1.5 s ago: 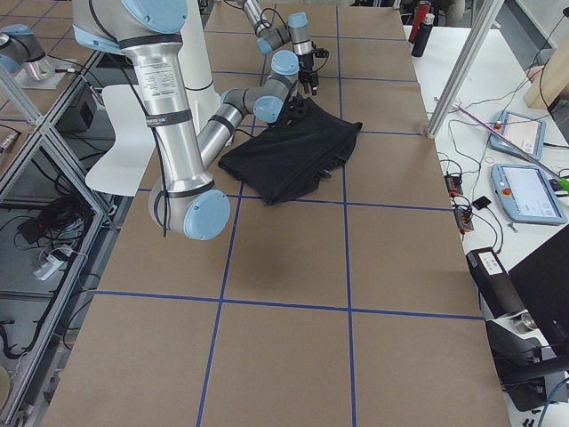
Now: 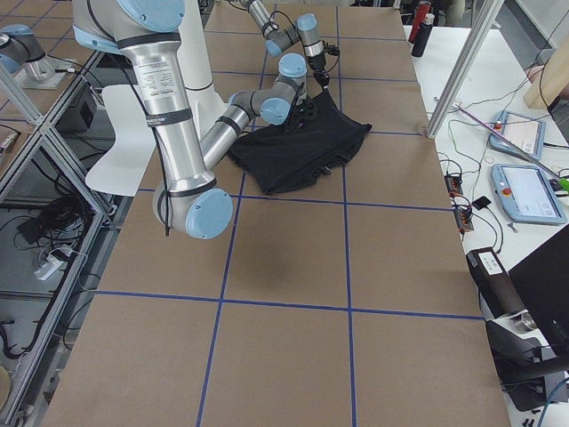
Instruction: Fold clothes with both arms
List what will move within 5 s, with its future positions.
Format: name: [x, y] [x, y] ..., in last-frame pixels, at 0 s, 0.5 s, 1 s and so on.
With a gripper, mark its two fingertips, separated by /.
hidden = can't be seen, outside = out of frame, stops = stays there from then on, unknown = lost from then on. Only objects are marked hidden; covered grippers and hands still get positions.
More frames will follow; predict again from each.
black garment: [300, 144] [320, 139] [338, 133] stops
robot's left gripper: [325, 94]/[326, 94] [368, 92]/[368, 92] [391, 97]/[391, 97] [393, 95]/[396, 96] [383, 86]/[387, 89] [382, 86]/[387, 88] [382, 86]/[387, 88] [382, 86]/[387, 88] [381, 86]/[386, 88] [381, 85]/[385, 87] [358, 77]/[364, 77]
robot's right gripper: [305, 121]/[288, 134] [309, 120]/[291, 133] [318, 120]/[301, 134] [319, 119]/[303, 134] [298, 130]/[283, 144] [283, 141]/[268, 155] [283, 146]/[270, 159] [285, 149]/[273, 159] [283, 150]/[280, 153] [284, 148]/[283, 148] [281, 148]/[280, 148]

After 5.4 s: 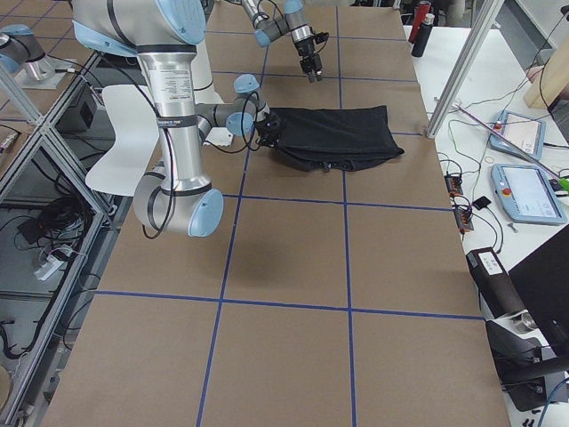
black garment: [333, 137] [333, 137] [332, 138] [332, 138] [332, 138] [331, 138] [331, 138] [325, 137] [314, 135] [305, 133] [312, 134]
robot's left gripper: [312, 83]/[319, 82] [280, 101]/[287, 101] [271, 106]/[277, 107] [268, 109]/[273, 110] [267, 110]/[272, 111] [266, 110]/[270, 111] [266, 111]/[269, 112] [266, 108]/[266, 108] [260, 93]/[260, 93] [249, 82]/[249, 82] [264, 79]/[264, 79]
robot's right gripper: [276, 148]/[276, 148] [274, 145]/[274, 146] [274, 146]/[273, 146] [274, 146]/[273, 146] [274, 145]/[273, 146] [274, 145]/[274, 145] [274, 145]/[274, 145] [274, 144]/[273, 144] [261, 136]/[261, 137] [247, 126]/[246, 126] [260, 122]/[260, 123]

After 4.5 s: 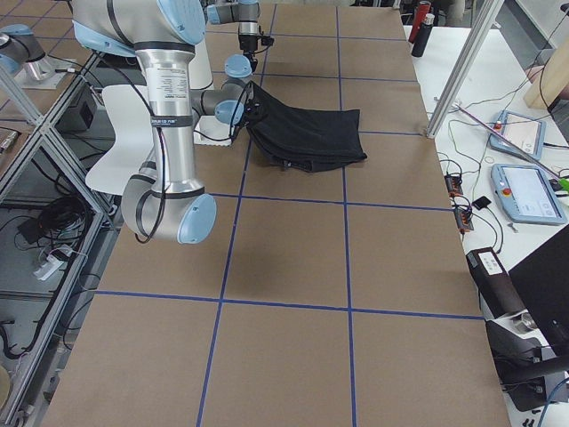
black garment: [305, 133] [311, 134] [318, 135] [323, 136] [326, 136] [330, 136] stops
robot's left gripper: [249, 83]/[249, 83] [261, 79]/[262, 79] [297, 83]/[297, 83] [325, 82]/[325, 82] [341, 85]/[341, 85] [353, 90]/[353, 90] [371, 81]/[376, 82] [365, 76]/[369, 77] [351, 53]/[351, 56] [338, 24]/[334, 28] [327, 3]/[320, 11]
robot's right gripper: [247, 126]/[246, 127] [258, 122]/[258, 122] [296, 127]/[295, 127] [323, 133]/[323, 133] [341, 137]/[340, 138] [356, 145]/[354, 145] [385, 141]/[374, 149] [392, 141]/[376, 155] [385, 175]/[375, 195] [353, 215]/[350, 241] [319, 248]/[320, 277]

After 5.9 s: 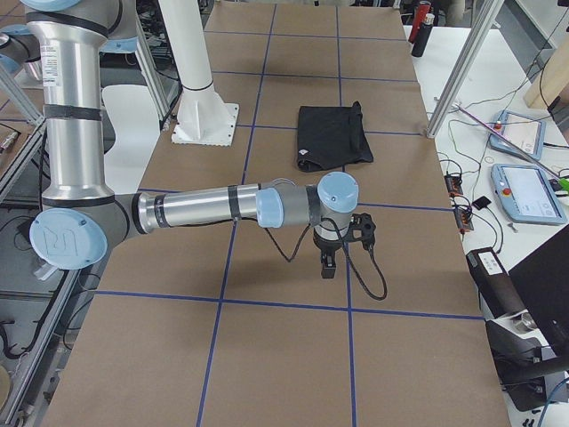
robot's left gripper: outside/[316, 6] outside outside outside outside outside outside outside stops
robot's right gripper: [323, 244]/[326, 273] [321, 244]/[322, 273] [320, 246]/[321, 275] [319, 246]/[321, 275] [320, 245]/[322, 275] [322, 243]/[324, 272] [324, 233]/[327, 262] [322, 235]/[325, 264] [325, 236]/[329, 265] [330, 231]/[334, 260] [328, 231]/[332, 260]

